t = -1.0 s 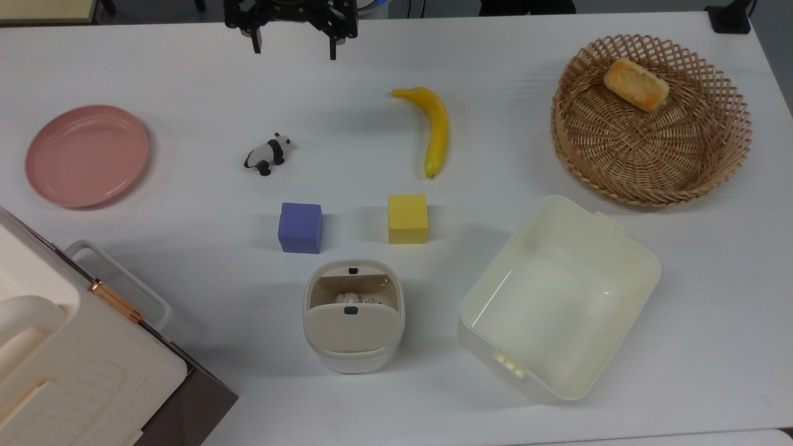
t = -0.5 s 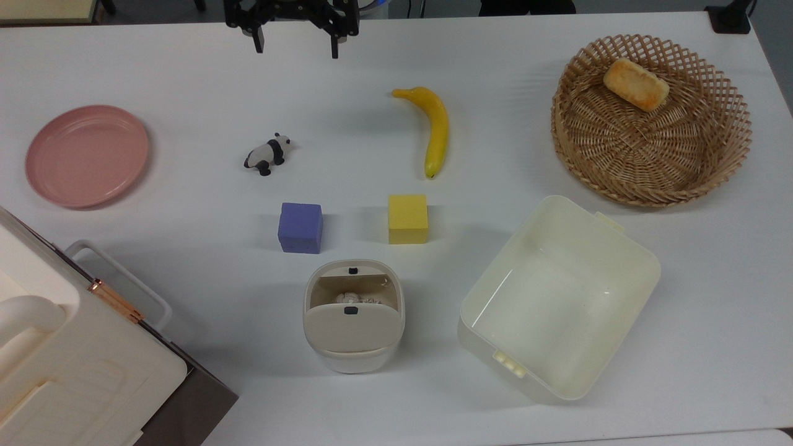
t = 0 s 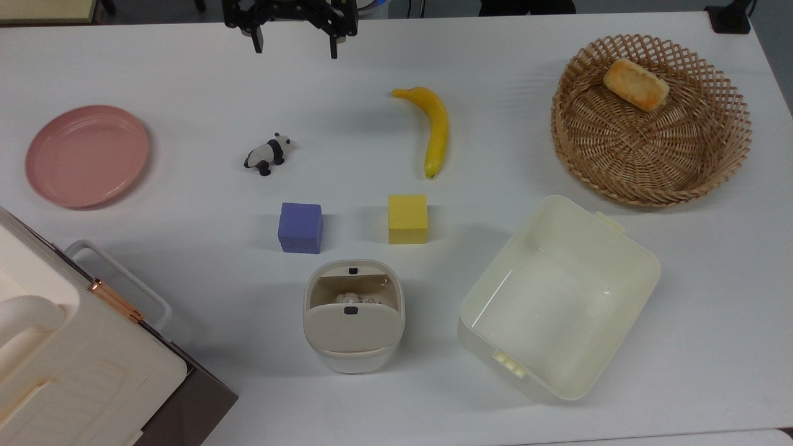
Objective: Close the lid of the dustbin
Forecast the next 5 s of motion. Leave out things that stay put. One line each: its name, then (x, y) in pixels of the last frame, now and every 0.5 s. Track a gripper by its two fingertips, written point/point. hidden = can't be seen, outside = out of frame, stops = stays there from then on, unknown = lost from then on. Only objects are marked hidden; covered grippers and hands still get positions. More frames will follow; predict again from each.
gripper: (265, 45)/(334, 50) (266, 48)/(335, 53) (270, 51)/(333, 52) (296, 58)/(309, 57) (303, 59)/(304, 59) (300, 94)/(301, 94) (316, 192)/(317, 192) (325, 253)/(325, 253) (322, 317)/(323, 317) (338, 326)/(339, 326) (345, 315)/(345, 315)

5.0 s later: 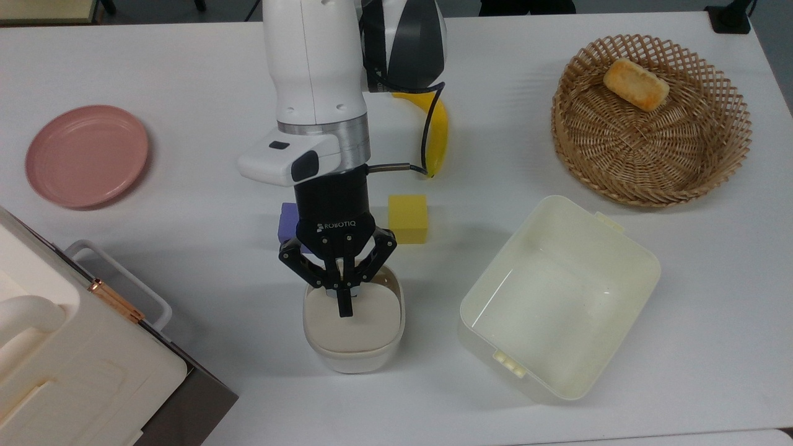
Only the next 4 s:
gripper: (345, 314)/(346, 314) (351, 284)/(352, 284) (355, 287)/(355, 287) (355, 288)/(355, 288) (357, 264)/(357, 264) (338, 151)/(338, 151) (297, 55)/(313, 54) (276, 44)/(342, 41) (286, 36)/(355, 34)

